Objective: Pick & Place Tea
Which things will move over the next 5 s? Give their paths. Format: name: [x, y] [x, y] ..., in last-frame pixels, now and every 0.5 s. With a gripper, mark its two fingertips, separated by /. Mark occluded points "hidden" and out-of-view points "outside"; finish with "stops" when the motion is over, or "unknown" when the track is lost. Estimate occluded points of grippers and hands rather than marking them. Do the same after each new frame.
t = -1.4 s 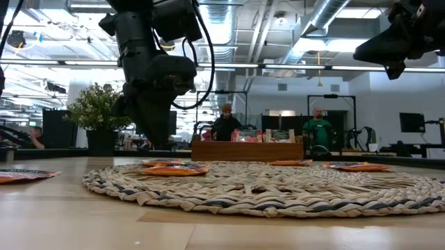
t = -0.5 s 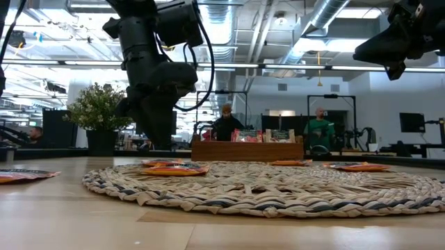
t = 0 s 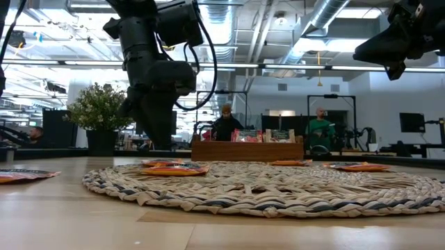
orange tea packet: [163, 163] [165, 163] [166, 162] [168, 162] [170, 164] [170, 164] [170, 164] [167, 162] [161, 156] [196, 118] [209, 103]
robot's left gripper: [162, 147]/[168, 144] [156, 161]/[160, 160] [154, 166]/[156, 166] [155, 167]/[155, 167] [171, 151]/[171, 151] [168, 151]/[168, 151] [168, 151]/[172, 150] [160, 169]/[162, 169] [159, 166]/[159, 166] [191, 117]/[191, 117] [211, 94]/[211, 94]

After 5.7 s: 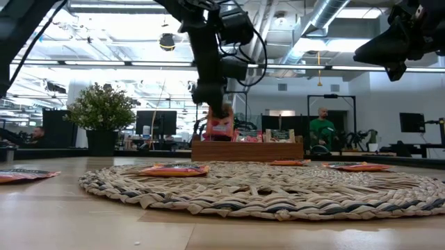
orange tea packet: [220, 122] [218, 125] [217, 129] [217, 130] [217, 131] [216, 134] [214, 142] [214, 148] stops
robot's left gripper: [221, 116]/[221, 116] [219, 126]/[219, 126] [217, 125]/[217, 125] [218, 127]/[218, 127] [218, 128]/[218, 128] [219, 127]/[219, 129] [217, 120]/[216, 125] [223, 109]/[223, 115] [224, 104]/[223, 107] [219, 129]/[217, 133] [215, 137]/[214, 142]

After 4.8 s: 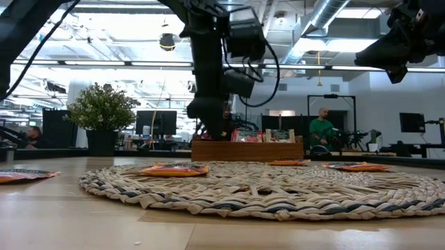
orange tea packet: [175, 169] [175, 169] [175, 169] [175, 169] [175, 169] [175, 169] [175, 169] [175, 169] [175, 169] [177, 165] [176, 152]
robot's left gripper: [217, 134]/[215, 139] [215, 136]/[214, 141] [214, 133]/[213, 138] [221, 126]/[220, 132] [221, 124]/[221, 130] [203, 102]/[202, 108] [206, 83]/[205, 76] [195, 146]/[192, 143] [191, 159]/[189, 160] [187, 171]/[185, 174] [187, 172]/[187, 172]

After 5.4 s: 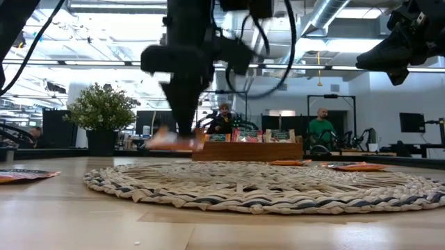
orange tea packet: [176, 141] [209, 93] [219, 100] [215, 122] [213, 135] [214, 139] [215, 141] [215, 143] stops
robot's left gripper: [182, 135]/[182, 135] [213, 87]/[213, 87] [220, 96]/[220, 96] [216, 119]/[216, 119] [217, 125]/[217, 125] [217, 129]/[217, 129] [217, 125]/[217, 125] [220, 128]/[220, 128] [220, 129]/[220, 129] [219, 121]/[217, 128] [180, 85]/[180, 86]

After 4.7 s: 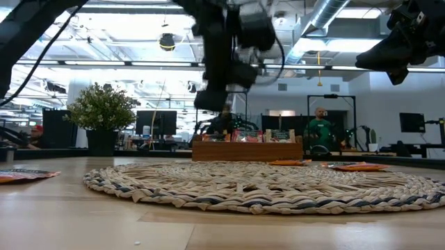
orange tea packet: [19, 175] [19, 175] [19, 175] [19, 175] [19, 175] [19, 174] [19, 172] [45, 147] [110, 89] [169, 59] [194, 78]
robot's left gripper: [221, 99]/[218, 107] [149, 67]/[147, 61] [53, 110]/[36, 112] [26, 140]/[12, 143] [15, 157]/[0, 159] [29, 164]/[14, 166] [13, 182]/[2, 185] [15, 173]/[14, 173] [111, 84]/[111, 84] [170, 55]/[170, 55] [211, 55]/[211, 55]

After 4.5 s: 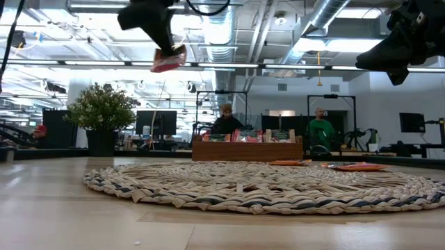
orange tea packet: [169, 59] [194, 78] [220, 96] [223, 109] [219, 125] [215, 134] [216, 136] [216, 140] [216, 144] stops
robot's left gripper: [170, 55]/[170, 55] [211, 55]/[211, 55] [224, 89]/[224, 89] [222, 102]/[222, 102] [216, 117]/[216, 117] [217, 121]/[217, 121] [218, 125]/[218, 125] [217, 122]/[216, 128] [252, 86]/[250, 92] [299, 87]/[298, 89] [307, 124]/[307, 128]

